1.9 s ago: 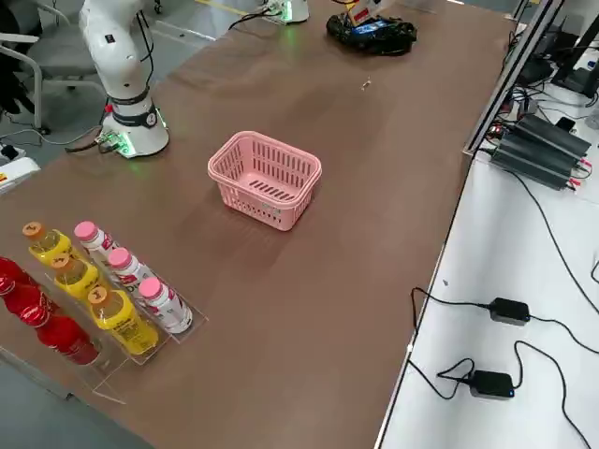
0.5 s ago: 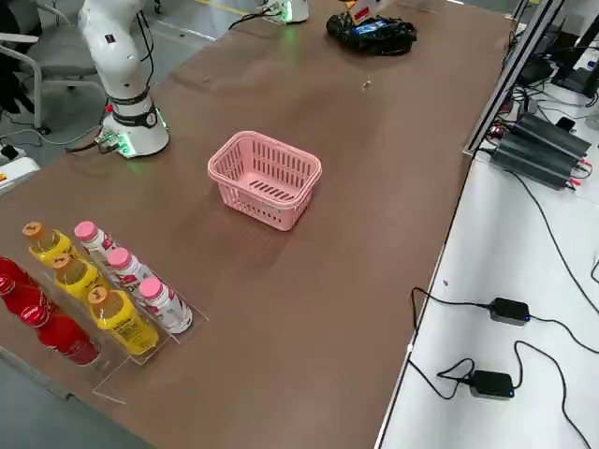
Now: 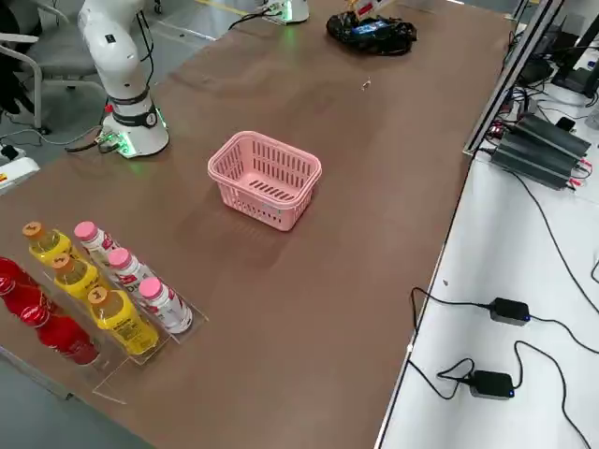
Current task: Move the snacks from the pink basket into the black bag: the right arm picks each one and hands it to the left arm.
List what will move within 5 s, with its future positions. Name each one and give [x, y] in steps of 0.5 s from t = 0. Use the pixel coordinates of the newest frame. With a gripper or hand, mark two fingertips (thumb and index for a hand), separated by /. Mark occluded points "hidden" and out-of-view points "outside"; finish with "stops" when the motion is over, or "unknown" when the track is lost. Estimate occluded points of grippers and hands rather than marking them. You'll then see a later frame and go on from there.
white and orange snack box: [373, 3] hidden [377, 1] [376, 3] [375, 5] [375, 7] [376, 9] [373, 13] [364, 21] stops
robot's right gripper: outside [386, 6]/outside [397, 22]/[387, 5] [393, 46]/[385, 27] [355, 88]/[354, 66] [307, 142]/[311, 118] [287, 170]/[294, 145] [283, 180]/[290, 156] [277, 186]/[285, 162] [273, 196]/[282, 174] [276, 192]/[286, 170]

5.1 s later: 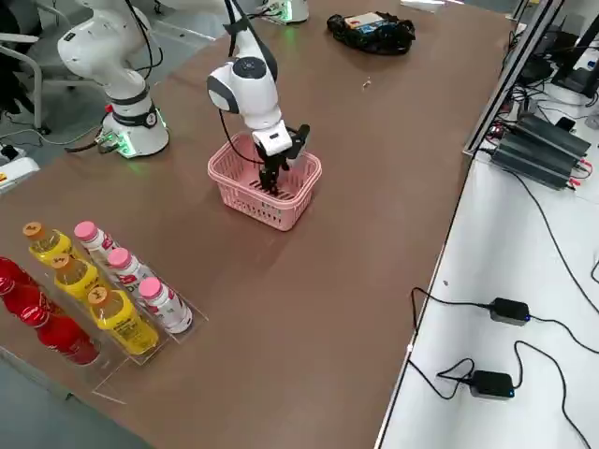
robot's right gripper: [275, 192]/[286, 171] [271, 195]/[283, 173] [266, 199]/[280, 178] [265, 196]/[281, 176] [264, 198]/[279, 178] [264, 201]/[279, 182] [264, 202]/[280, 183] [265, 201]/[280, 183] [263, 204]/[277, 185] [261, 206]/[275, 187] [261, 210]/[275, 192]

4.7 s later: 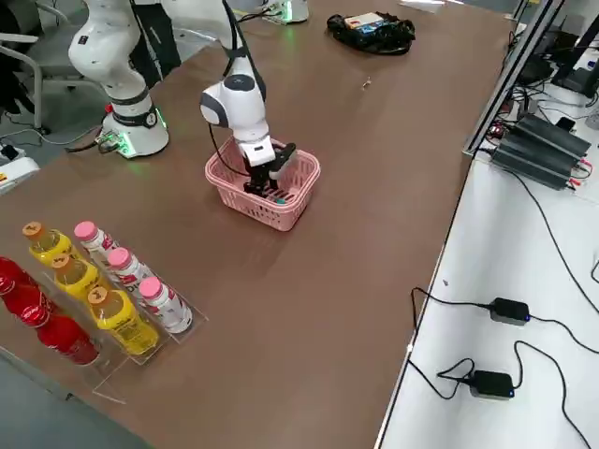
teal snack packet: [267, 197] [268, 197] hidden hidden hidden hidden hidden [267, 184] [272, 166] [278, 142] [287, 117]
person's hand: outside outside outside outside outside [69, 69]/[65, 77] [70, 74]/[66, 82] [70, 79]/[67, 88] stops
robot's right gripper: [261, 208]/[274, 190] [261, 211]/[275, 193] [262, 212]/[275, 195] [264, 212]/[273, 199] [266, 211]/[272, 203] [267, 210]/[272, 203] [267, 198]/[272, 191] [266, 190]/[270, 183] [260, 176]/[264, 169] [264, 157]/[268, 150] [286, 125]/[288, 119]

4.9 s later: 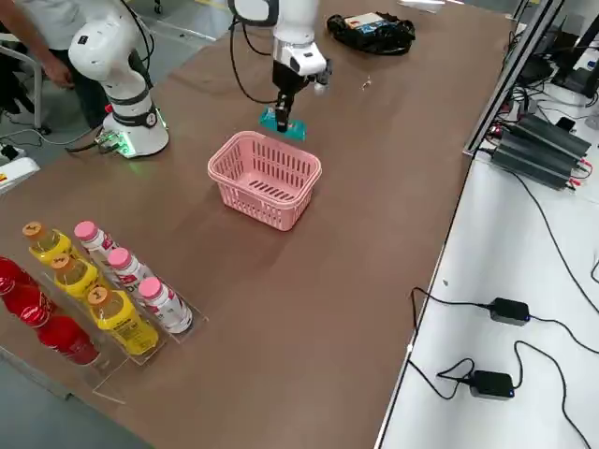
teal snack packet: [283, 123] [307, 90] [331, 57] [355, 24] hidden hidden hidden hidden hidden hidden hidden
robot's right gripper: [282, 131]/[284, 125] [305, 100]/[304, 94] [329, 58]/[327, 52] [355, 33]/[353, 26] [379, 7]/[377, 0] outside stops

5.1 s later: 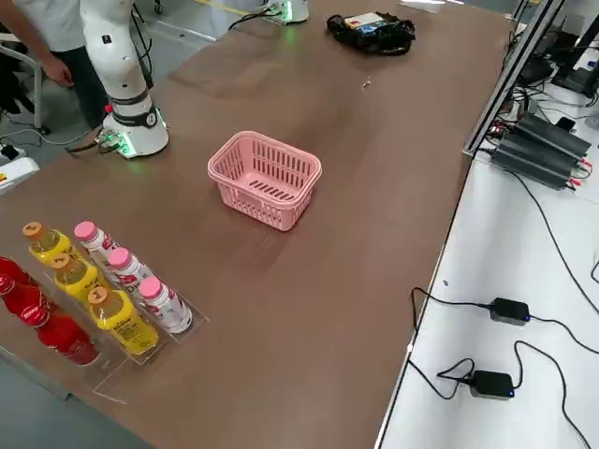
person's hand: [71, 79]/[68, 87] [72, 78]/[69, 87] [73, 77]/[70, 86] [74, 77]/[71, 86] [80, 54]/[77, 63] [85, 32]/[82, 40] [87, 22]/[83, 30] [81, 30]/[78, 38] [75, 39]/[72, 46] [78, 28]/[75, 34] [81, 18]/[78, 25]
robot's right gripper: outside outside outside [388, 11]/outside [372, 33]/[374, 11] [336, 94]/[343, 74] [309, 146]/[319, 123] [289, 106]/[299, 82] [273, 66]/[291, 45] stops

